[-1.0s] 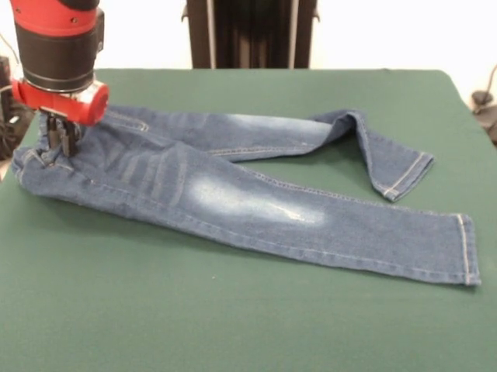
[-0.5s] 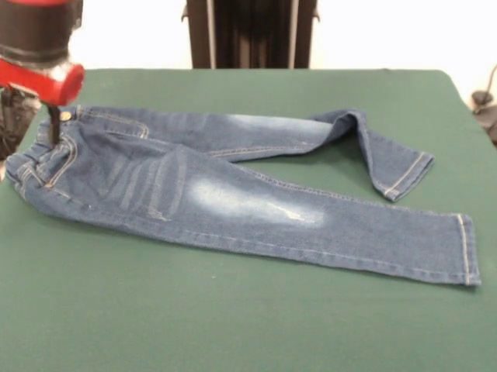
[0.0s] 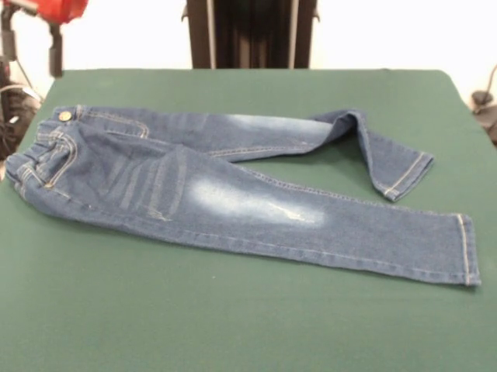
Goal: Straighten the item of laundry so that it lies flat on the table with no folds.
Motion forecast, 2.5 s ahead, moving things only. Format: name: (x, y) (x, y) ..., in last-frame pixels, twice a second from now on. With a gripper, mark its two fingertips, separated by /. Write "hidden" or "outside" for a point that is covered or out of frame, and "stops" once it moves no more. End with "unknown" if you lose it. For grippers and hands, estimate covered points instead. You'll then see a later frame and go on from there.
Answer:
gripper: (49, 78)/(15, 65) (145, 70)/(115, 61) (252, 86)/(224, 78) (304, 85)/(278, 76) (244, 66)/(220, 54) (158, 31)/(139, 18)

